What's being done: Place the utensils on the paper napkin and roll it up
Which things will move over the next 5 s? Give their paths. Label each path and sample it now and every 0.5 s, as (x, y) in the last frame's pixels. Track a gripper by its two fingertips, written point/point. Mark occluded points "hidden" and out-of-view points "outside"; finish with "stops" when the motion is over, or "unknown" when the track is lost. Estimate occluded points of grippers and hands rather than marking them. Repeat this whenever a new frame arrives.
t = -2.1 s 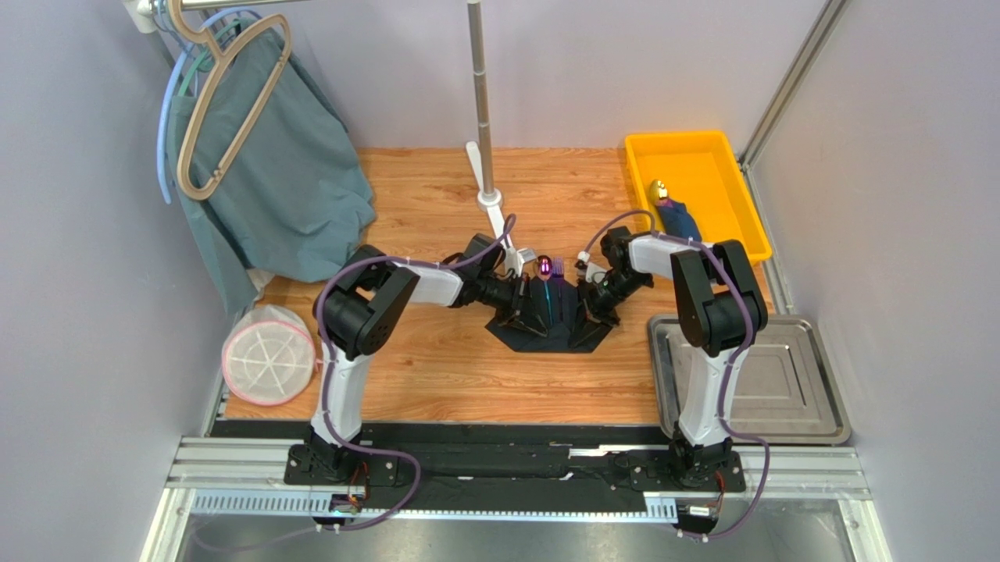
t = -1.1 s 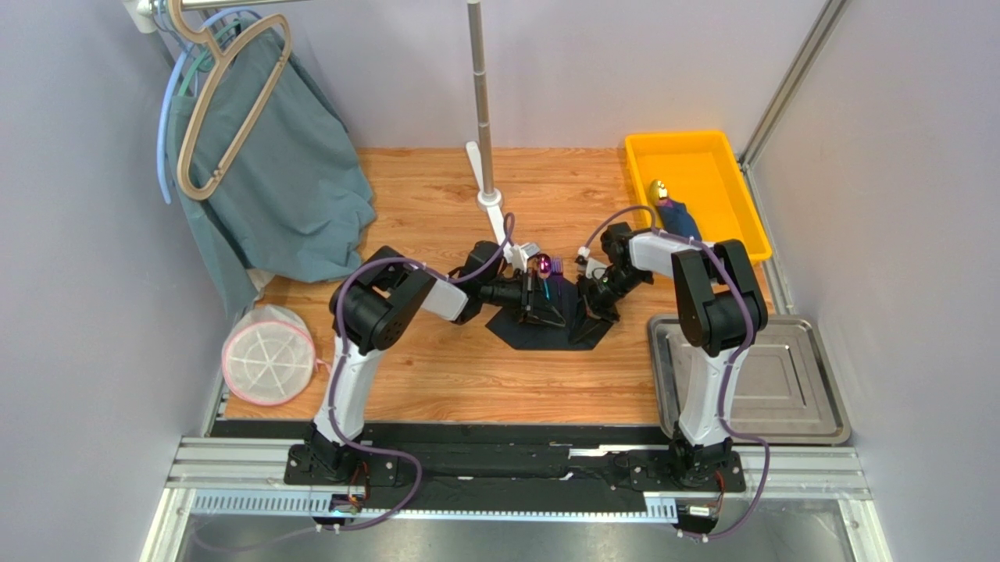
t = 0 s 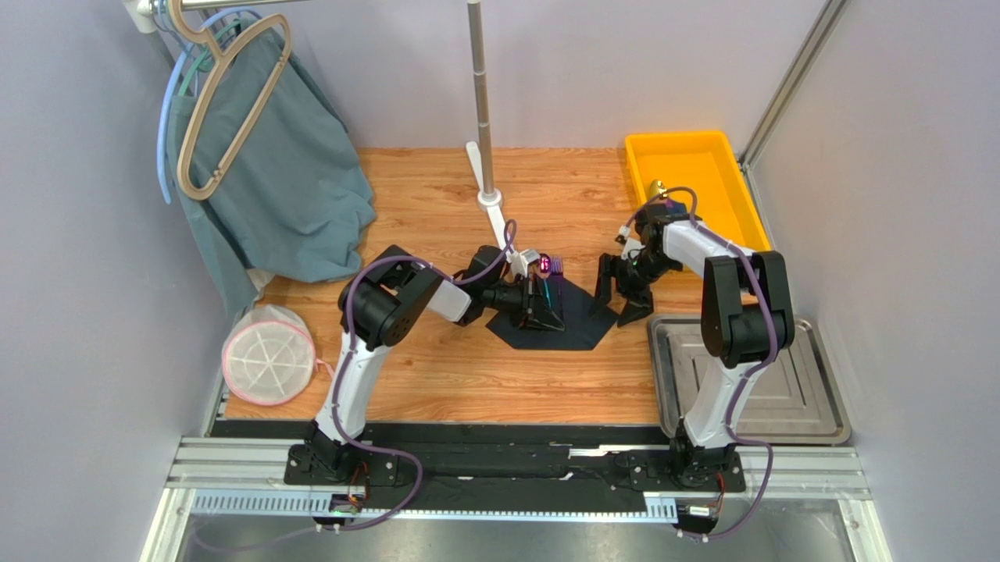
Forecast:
robot's left gripper: (563, 327)/(563, 327) (564, 326)/(564, 326) (563, 327)/(563, 327) (563, 327)/(563, 327) (563, 327)/(563, 327) (563, 327)/(563, 327) (554, 328)/(554, 328) (546, 333)/(546, 333) (546, 333)/(546, 333) (546, 334)/(546, 334) (535, 331)/(535, 331)
robot's right gripper: (591, 315)/(617, 324) (592, 313)/(617, 321) (574, 309)/(589, 319) (585, 319)/(591, 322) (566, 314)/(566, 314) (561, 320)/(561, 320) (562, 320)/(562, 320) (560, 318)/(560, 318) (548, 319)/(548, 319) stops

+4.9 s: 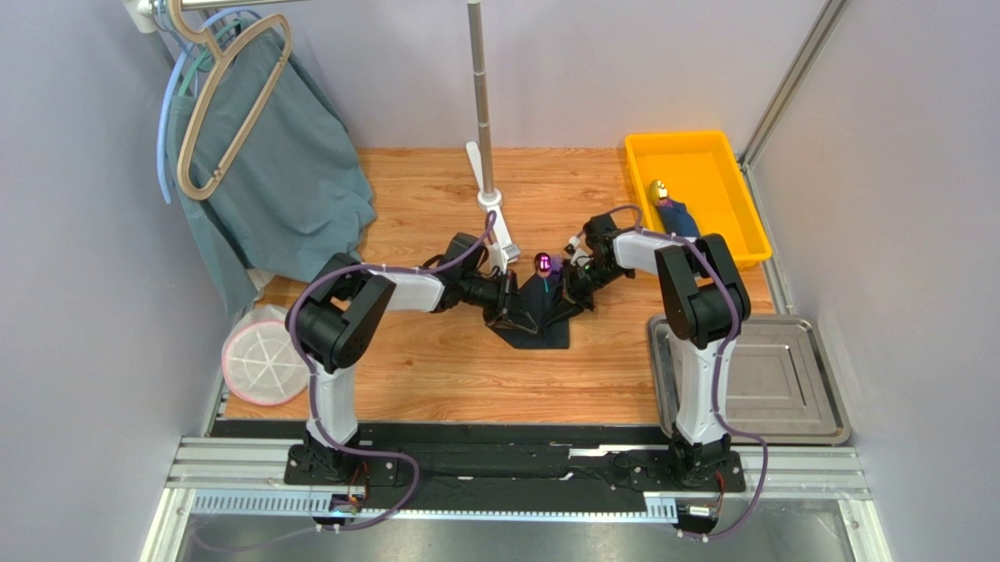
robot's left gripper: (537, 329)/(537, 329) (529, 341)/(529, 341) (529, 340)/(529, 340) (521, 313)/(523, 311) (525, 310)/(528, 309) (523, 303)/(523, 303) (556, 316)/(556, 316) (545, 316)/(545, 316) (537, 323)/(537, 323) stops
robot's right gripper: (544, 322)/(544, 322) (542, 320)/(542, 320) (532, 318)/(542, 325) (523, 311)/(543, 327) (519, 303)/(546, 327) (519, 303)/(546, 327) (519, 303)/(546, 327) (519, 303)/(546, 327) (521, 305)/(545, 326) (538, 302)/(545, 308) (539, 310)/(542, 312)

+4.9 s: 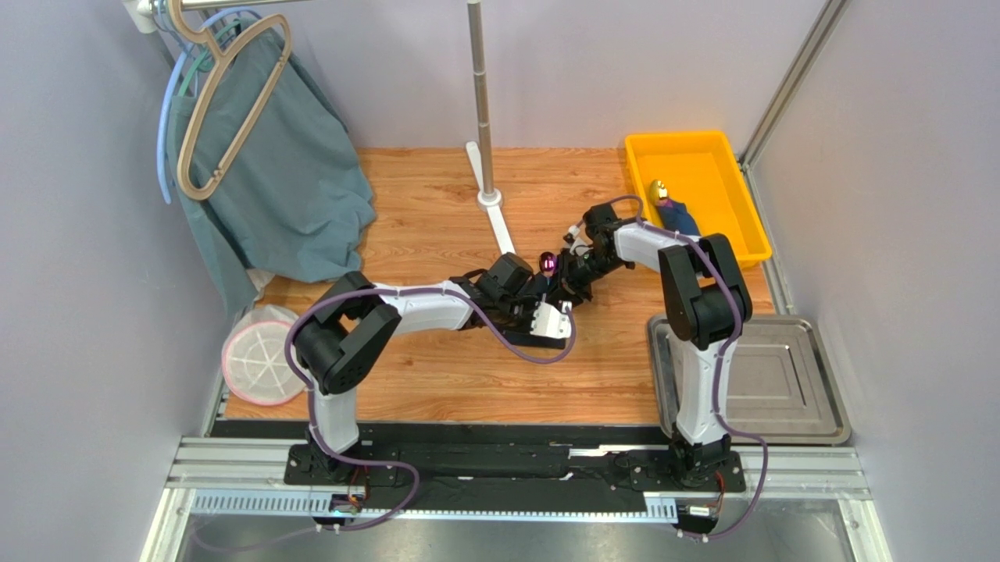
robot's left gripper: (533, 320)/(533, 320) (525, 293)/(525, 293) (536, 313)/(536, 313) (528, 322)/(528, 322) stops
robot's right gripper: (539, 309)/(542, 311) (540, 313)/(542, 315) (540, 313)/(542, 315) (538, 312)/(541, 314) (536, 286)/(539, 288) (542, 294)/(545, 296) (539, 290)/(542, 293) (539, 320)/(542, 323) (544, 319)/(547, 323) (553, 328)/(553, 328) (554, 338)/(554, 338)

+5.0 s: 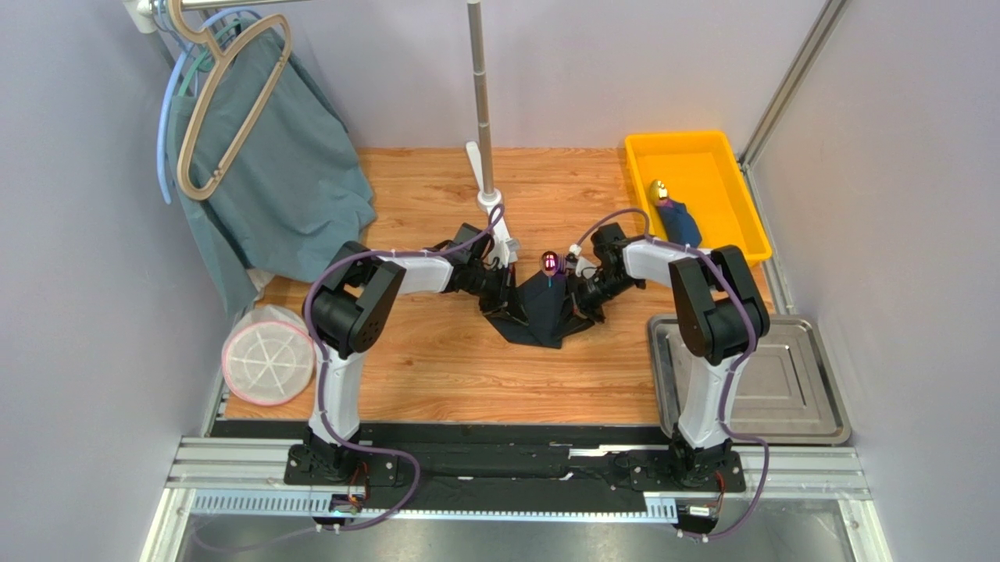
robot's left gripper: (527, 322)/(527, 322) (527, 322)/(527, 322) (527, 322)/(527, 322) (527, 322)/(527, 322) (527, 322)/(527, 322) (527, 322)/(527, 322) (497, 314)/(507, 311) (473, 324)/(493, 316) (509, 311)/(524, 303) (506, 312)/(519, 308) (503, 317)/(503, 317)
robot's right gripper: (554, 337)/(554, 337) (556, 341)/(556, 341) (561, 344)/(561, 344) (556, 305)/(556, 305) (549, 285)/(549, 285) (547, 295)/(547, 295) (544, 297)/(544, 297) stops

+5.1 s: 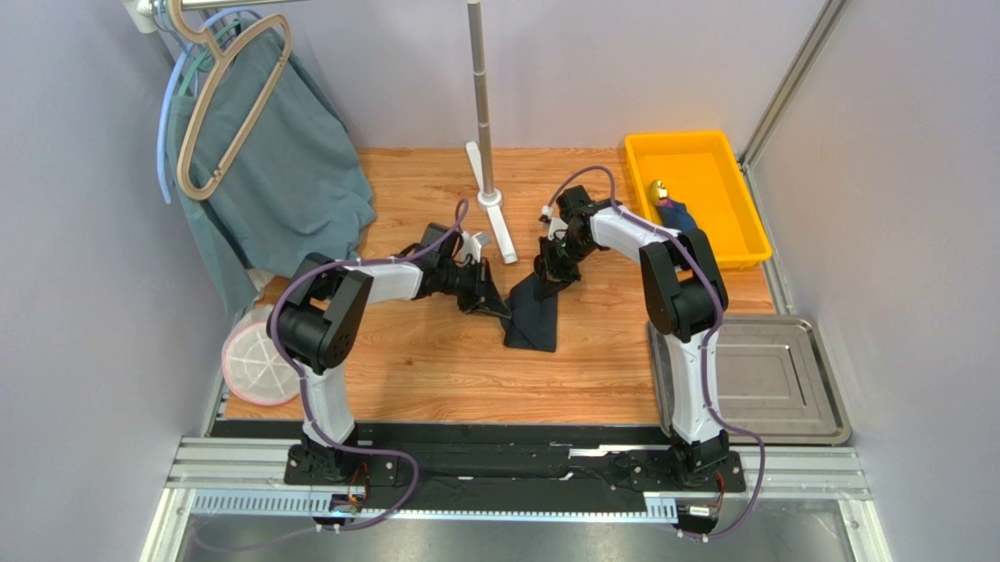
robot's left gripper: (511, 315)/(511, 315) (535, 318)/(535, 318) (519, 320)/(519, 320) (517, 322)/(517, 322) (517, 322)/(517, 322) (517, 322)/(517, 322) (517, 322)/(517, 322) (517, 323)/(517, 323) (532, 325)/(532, 325) (544, 323)/(544, 323) (551, 332)/(551, 332)

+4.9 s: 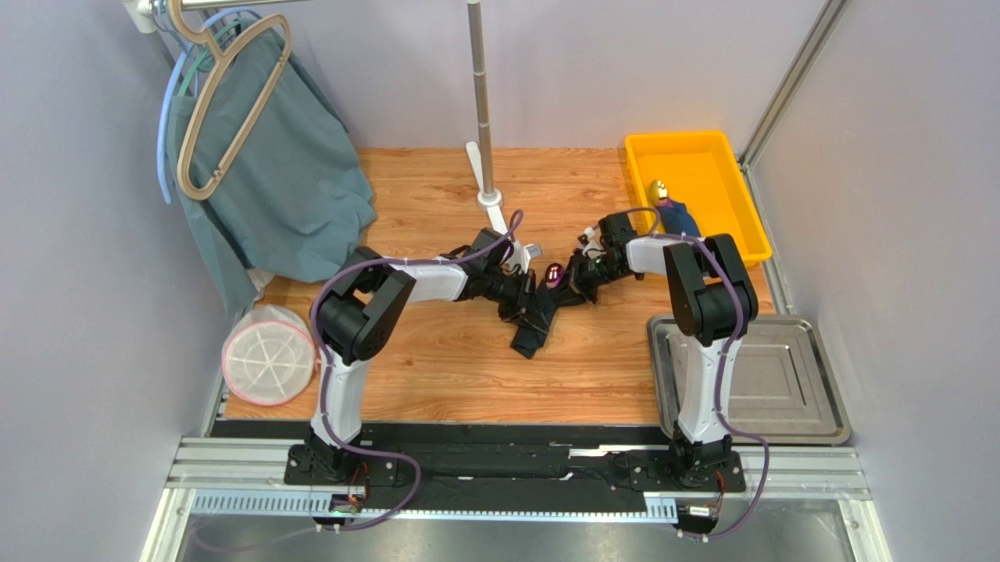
robot's right gripper: (546, 304)/(546, 304) (547, 304)/(547, 304) (553, 291)/(553, 291) (560, 295)/(560, 295) (560, 298)/(560, 298) (560, 298)/(560, 298) (560, 298)/(560, 298) (560, 285)/(560, 286) (553, 306)/(553, 306) stops

